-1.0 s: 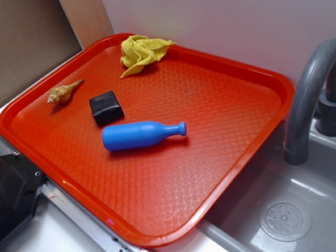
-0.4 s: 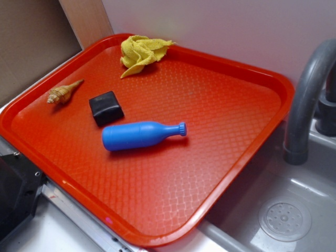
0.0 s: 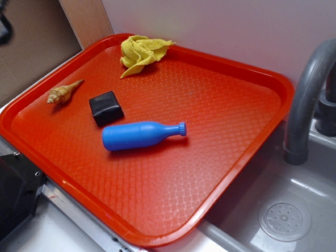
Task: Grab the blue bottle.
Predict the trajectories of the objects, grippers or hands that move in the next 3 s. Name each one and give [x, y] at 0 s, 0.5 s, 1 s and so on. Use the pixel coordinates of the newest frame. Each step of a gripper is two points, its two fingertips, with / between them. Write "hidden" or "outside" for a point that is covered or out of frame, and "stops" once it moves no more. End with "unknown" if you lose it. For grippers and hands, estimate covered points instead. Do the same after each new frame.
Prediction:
blue plastic bottle: [141, 135] [141, 135] [141, 135] [138, 139] [138, 141] [127, 132] [91, 62]
robot's right gripper: outside/[10, 30] [109, 61]/[109, 90] [149, 107]/[146, 141] [150, 126]/[148, 161] [152, 128]/[152, 156] [150, 124]/[150, 152] [101, 59]/[117, 76]

